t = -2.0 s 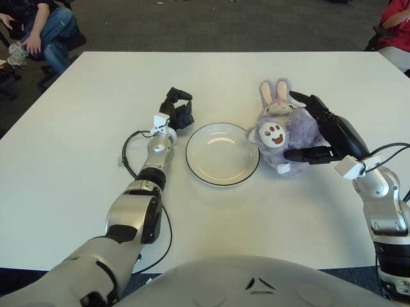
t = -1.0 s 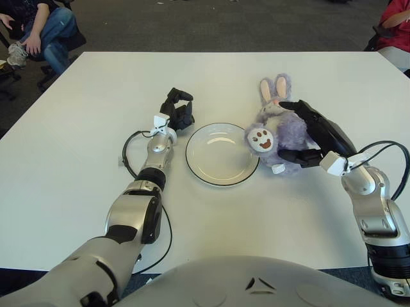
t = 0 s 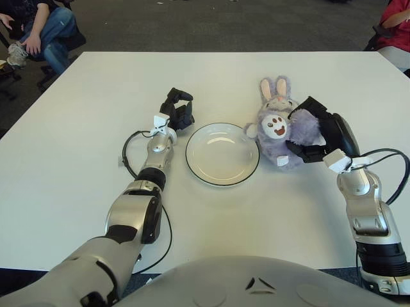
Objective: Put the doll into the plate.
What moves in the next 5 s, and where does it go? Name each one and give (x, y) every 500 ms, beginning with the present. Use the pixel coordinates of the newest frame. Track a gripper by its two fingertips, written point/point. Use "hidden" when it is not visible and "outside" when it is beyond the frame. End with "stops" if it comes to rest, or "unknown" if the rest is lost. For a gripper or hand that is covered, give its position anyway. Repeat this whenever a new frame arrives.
purple plush bunny: (283, 126) (284, 124) (285, 122) (287, 119) (289, 115) (292, 108) (293, 97) (289, 93) (290, 93) (283, 94) (277, 94)
right gripper: (286, 143)/(288, 117) (287, 137)/(292, 112) (288, 132)/(296, 107) (291, 118)/(301, 94) (295, 97)/(307, 74) (297, 75)/(309, 54) (295, 54)/(304, 36) (294, 52)/(303, 34) (296, 51)/(304, 33) (284, 52)/(293, 30) (272, 52)/(281, 27)

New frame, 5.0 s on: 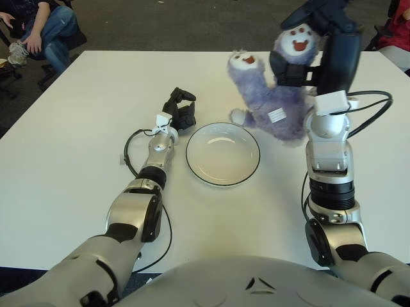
purple plush bunny: (277, 94) (241, 102) (229, 106) (229, 110) (230, 114) (230, 116) (232, 117) (233, 117) (234, 117) stops
right gripper: (272, 52)/(281, 27) (232, 62)/(236, 44) (214, 72)/(218, 56) (212, 83)/(215, 67) (209, 94)/(211, 78) (210, 101)/(212, 86) (214, 100)/(218, 85) (223, 103)/(224, 74) (233, 118)/(226, 60) (242, 116)/(241, 36) (255, 108)/(266, 13)

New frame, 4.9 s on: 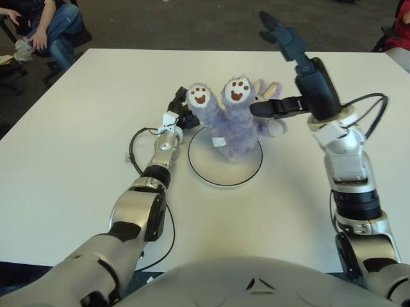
left gripper: (197, 106)/(198, 98) (195, 107)/(197, 99) (195, 107)/(197, 99) (195, 107)/(197, 99) (192, 105)/(194, 97) (188, 102)/(190, 94) (185, 100)/(186, 92) (182, 96)/(183, 89) (180, 93)/(180, 88) stops
right gripper: (250, 108)/(261, 12) (273, 107)/(290, 19) (285, 92)/(320, 13) (298, 91)/(336, 25) (306, 90)/(340, 40) (313, 88)/(340, 55) (317, 89)/(337, 72) (308, 101)/(319, 90) (302, 112)/(307, 105) (302, 117)/(305, 111) (301, 119)/(305, 114)

